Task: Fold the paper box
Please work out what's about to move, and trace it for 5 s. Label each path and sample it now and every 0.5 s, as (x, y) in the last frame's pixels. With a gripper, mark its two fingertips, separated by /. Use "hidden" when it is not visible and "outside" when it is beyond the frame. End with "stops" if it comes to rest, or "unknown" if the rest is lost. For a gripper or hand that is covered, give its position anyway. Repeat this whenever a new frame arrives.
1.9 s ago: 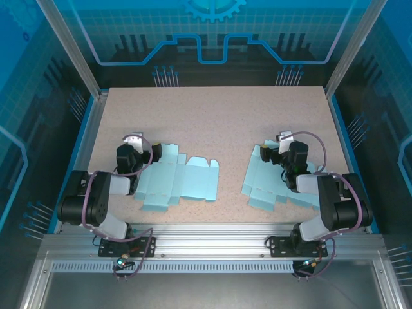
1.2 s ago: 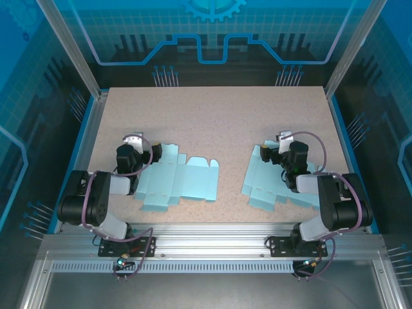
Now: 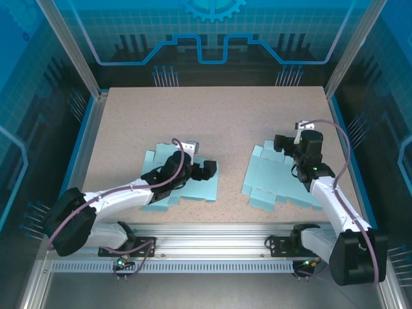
light blue paper box blank: (175, 178) (175, 178) (175, 178) (175, 178) (175, 176) (184, 169) (185, 165) (187, 161) (188, 158) (188, 158) (191, 154)
robot's left gripper: (193, 159)/(213, 162) (184, 172)/(205, 174) (140, 169)/(161, 163) (132, 172)/(154, 165) (135, 173)/(156, 166) (133, 172)/(154, 164) (137, 158)/(152, 148) (140, 153)/(155, 143) (144, 160)/(156, 147) (156, 151)/(158, 149) (162, 133)/(162, 132)
robot's right gripper: (281, 136)/(305, 139) (249, 159)/(272, 154) (202, 161)/(216, 147) (190, 164)/(198, 153) (195, 164)/(198, 160) (205, 163)/(205, 163) (209, 159)/(209, 159) (213, 153)/(213, 153) (213, 153)/(213, 153) (213, 156)/(213, 156) (214, 157)/(218, 154)

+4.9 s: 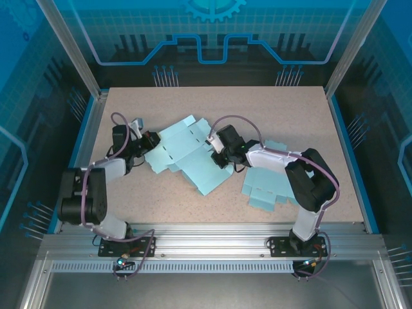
light blue paper box blank: (191, 154) (195, 157) (200, 169) (201, 171) (202, 170) (202, 167) (202, 166) (203, 167) (209, 170) (213, 170) (211, 166)
robot's left gripper: (159, 136)/(160, 136) (170, 136)/(170, 136) (180, 144)/(181, 144) (181, 144)/(182, 145) (182, 140)/(184, 144) (179, 124)/(189, 147) (187, 140)/(190, 146) (194, 140)/(194, 141) (202, 145)/(202, 145) (202, 143)/(202, 143) (200, 139)/(200, 140)
robot's right gripper: (215, 157)/(217, 155) (216, 152)/(229, 144) (219, 146)/(233, 136) (218, 137)/(228, 128) (216, 139)/(216, 138) (214, 135)/(214, 134) (212, 135)/(212, 135) (214, 143)/(217, 140) (225, 134)/(238, 132) (216, 144)/(226, 145) (208, 142)/(218, 144)

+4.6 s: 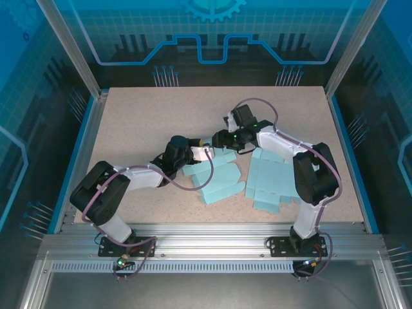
light blue paper box blank: (212, 169) (210, 165) (210, 164) (209, 162) (208, 159) (207, 159) (207, 160) (208, 160) (211, 161) stops
robot's left gripper: (201, 142)/(202, 143) (200, 139)/(200, 139) (196, 140)/(196, 141) (192, 139)/(193, 139) (191, 137)/(191, 138) (191, 138)/(191, 138) (190, 136)/(190, 137) (191, 136)/(192, 137) (198, 137)/(198, 137) stops
robot's right gripper: (214, 144)/(224, 146) (208, 141)/(218, 144) (219, 147)/(231, 149) (226, 149)/(238, 150) (221, 147)/(231, 149) (220, 144)/(226, 145) (214, 147)/(220, 147) (212, 150)/(221, 151) (219, 151)/(228, 152) (230, 146)/(240, 148) (243, 124)/(248, 126)

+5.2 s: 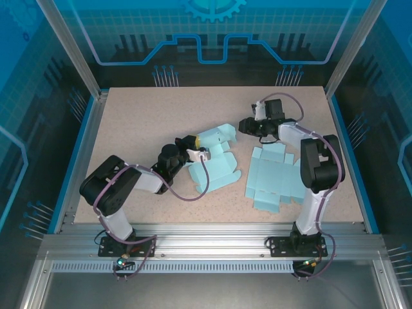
light blue paper box blank: (210, 158) (210, 159) (209, 159) (209, 160) (209, 160) (209, 160) (210, 160) (212, 163) (212, 164) (210, 165) (209, 166)
robot's left gripper: (197, 137)/(197, 137) (198, 137)/(198, 137) (197, 137)/(198, 137) (197, 137)/(197, 137) (197, 137)/(197, 137) (198, 137)/(198, 137) (198, 137)/(198, 137) (188, 115)/(203, 133) (159, 127)/(183, 132) (157, 147)/(179, 145) (160, 151)/(181, 149)
robot's right gripper: (238, 127)/(244, 129) (230, 138)/(235, 138) (227, 139)/(231, 139) (223, 139)/(227, 138) (218, 142)/(223, 140) (215, 143)/(222, 140) (217, 140)/(220, 139) (219, 143)/(220, 143) (222, 144)/(223, 143) (223, 147)/(224, 146) (223, 148)/(224, 148)

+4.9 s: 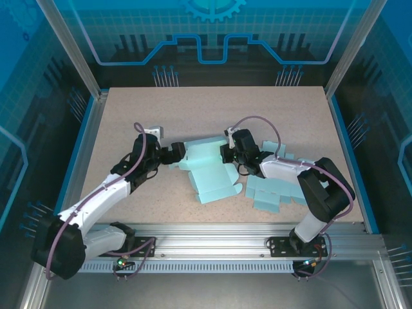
robot's left gripper: (160, 149)/(181, 146) (164, 156)/(183, 153) (174, 153)/(189, 149) (160, 171)/(176, 164) (179, 178)/(195, 171) (188, 159)/(202, 156) (186, 157)/(200, 157) (146, 153)/(159, 149) (164, 160)/(173, 156) (178, 159)/(186, 156) (176, 161)/(185, 159)

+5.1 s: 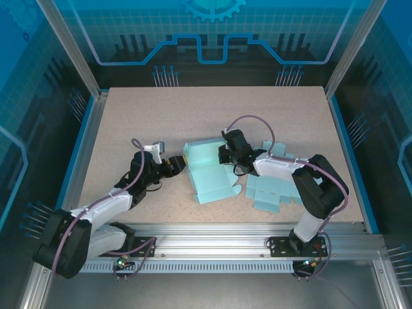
light blue paper box blank: (211, 169) (208, 170) (205, 171) (202, 172) (205, 171) (207, 170) (207, 169) (205, 168) (203, 167) (202, 167) (203, 164)
robot's left gripper: (175, 162)/(185, 159) (177, 160)/(187, 159) (179, 156)/(190, 156) (182, 152)/(191, 152) (184, 154)/(188, 155) (185, 156)/(190, 156) (182, 156)/(189, 156) (178, 160)/(186, 160) (182, 162)/(186, 162) (180, 158)/(181, 158) (180, 156)/(181, 156)
robot's right gripper: (222, 150)/(223, 150) (221, 152)/(222, 151) (221, 151)/(222, 150) (212, 153)/(214, 152) (213, 152)/(214, 152) (214, 152)/(217, 150) (212, 149)/(214, 149) (216, 148)/(217, 147) (216, 148)/(217, 148) (215, 149)/(219, 148) (217, 145)/(218, 145)

